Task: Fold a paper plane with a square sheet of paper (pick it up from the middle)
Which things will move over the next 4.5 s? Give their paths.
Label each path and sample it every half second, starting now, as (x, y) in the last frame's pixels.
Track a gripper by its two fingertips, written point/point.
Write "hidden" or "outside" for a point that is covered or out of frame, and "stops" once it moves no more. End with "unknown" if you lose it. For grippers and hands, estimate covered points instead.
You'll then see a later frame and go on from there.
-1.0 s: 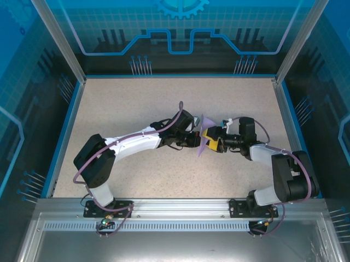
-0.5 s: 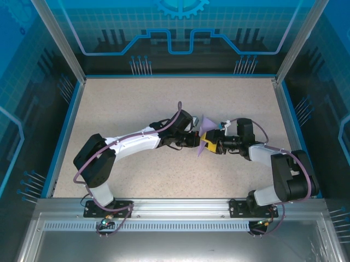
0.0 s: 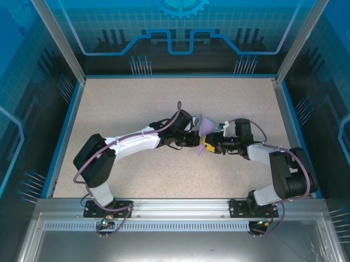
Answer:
purple paper plane: (205, 132) (203, 132) (202, 132) (201, 135) (199, 141) (198, 143) (196, 143) (194, 141) stops
robot's left gripper: (198, 142)/(198, 142) (198, 143)/(198, 143) (196, 143)/(198, 142) (193, 143)/(197, 143) (185, 148)/(189, 148) (182, 149)/(187, 149) (173, 151)/(184, 150) (168, 151)/(183, 150) (162, 149)/(178, 147) (149, 130)/(166, 131)
robot's right gripper: (201, 141)/(203, 145) (200, 143)/(201, 144) (201, 142)/(201, 142) (204, 147)/(204, 147) (203, 152)/(205, 152) (202, 154)/(204, 153) (200, 152)/(203, 151) (200, 150)/(200, 150) (198, 151)/(200, 150) (201, 133)/(214, 128)

